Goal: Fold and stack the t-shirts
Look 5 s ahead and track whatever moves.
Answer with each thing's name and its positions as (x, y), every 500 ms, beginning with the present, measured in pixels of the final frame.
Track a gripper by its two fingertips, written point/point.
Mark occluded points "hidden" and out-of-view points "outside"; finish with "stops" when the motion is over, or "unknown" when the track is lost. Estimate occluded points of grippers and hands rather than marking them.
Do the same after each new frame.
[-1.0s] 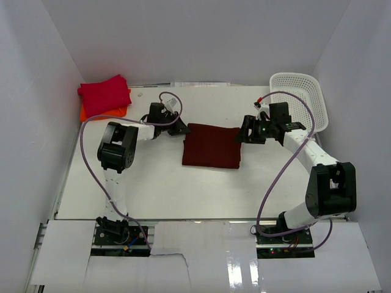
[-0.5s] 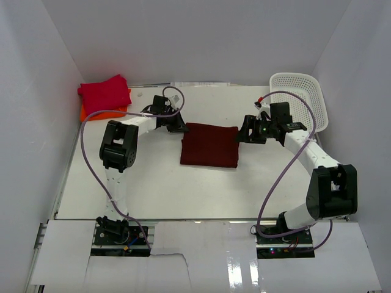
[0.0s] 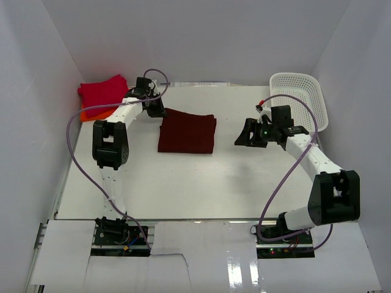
dark red folded t-shirt: (187, 132) (163, 114) (153, 102) (139, 96) (121, 92) (111, 87) (115, 96) (112, 97) (109, 97) stops
robot's left gripper: (166, 116)/(167, 116) (145, 96)/(146, 95) (140, 83)/(141, 83) (121, 76)/(123, 75) (98, 76)/(99, 76) (86, 67)/(87, 67) (87, 84)/(89, 84) (82, 88)/(83, 87) (77, 87)/(79, 85) (77, 86)/(86, 81) (81, 78)/(90, 74)
robot's right gripper: (235, 143)/(246, 144) (235, 145)/(246, 146) (235, 154)/(246, 155) (233, 157)/(244, 158) (229, 165)/(240, 166) (227, 169)/(238, 169) (225, 173)/(236, 174) (220, 175)/(231, 176) (217, 177)/(228, 178) stops

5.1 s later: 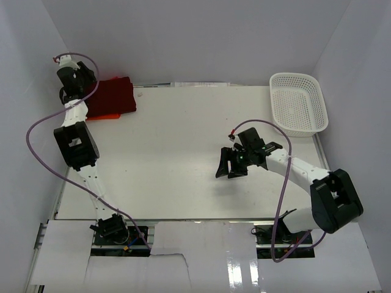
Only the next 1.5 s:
robot's left gripper: (84, 74)/(93, 70) (89, 87)/(108, 80) (95, 129)/(115, 120) (94, 132)/(116, 124)
robot's right gripper: (216, 176)/(228, 176) (218, 172)/(230, 171) (222, 168)/(234, 166) (227, 170)/(239, 168)

